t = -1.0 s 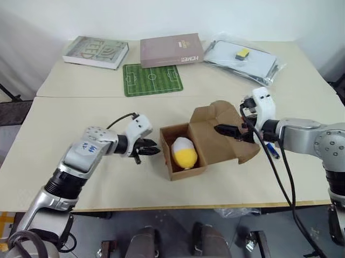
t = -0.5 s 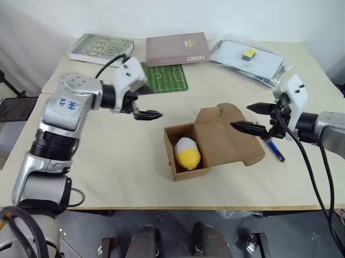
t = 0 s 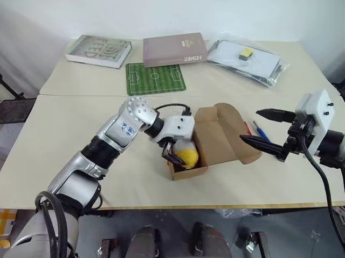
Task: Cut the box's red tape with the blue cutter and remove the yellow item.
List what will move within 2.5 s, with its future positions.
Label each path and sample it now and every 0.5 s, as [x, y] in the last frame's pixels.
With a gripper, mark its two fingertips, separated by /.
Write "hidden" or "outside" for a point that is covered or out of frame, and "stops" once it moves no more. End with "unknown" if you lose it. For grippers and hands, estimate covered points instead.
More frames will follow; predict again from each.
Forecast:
yellow and white plush toy: [185, 154] [185, 153] [188, 127] [142, 81] [82, 123] [94, 118]
brown cardboard box: [209, 142] [213, 150] [196, 151] [191, 149] stops
left gripper: [191, 149]/[185, 163] [191, 148]/[187, 154] [190, 119]/[192, 127] [142, 78]/[144, 82] [87, 121]/[90, 124] [104, 119]/[119, 133]
right gripper: [256, 112]/[239, 136] [260, 112]/[241, 136] [252, 112]/[237, 139] [243, 111]/[234, 139] [235, 107]/[230, 133] [240, 111]/[236, 135]

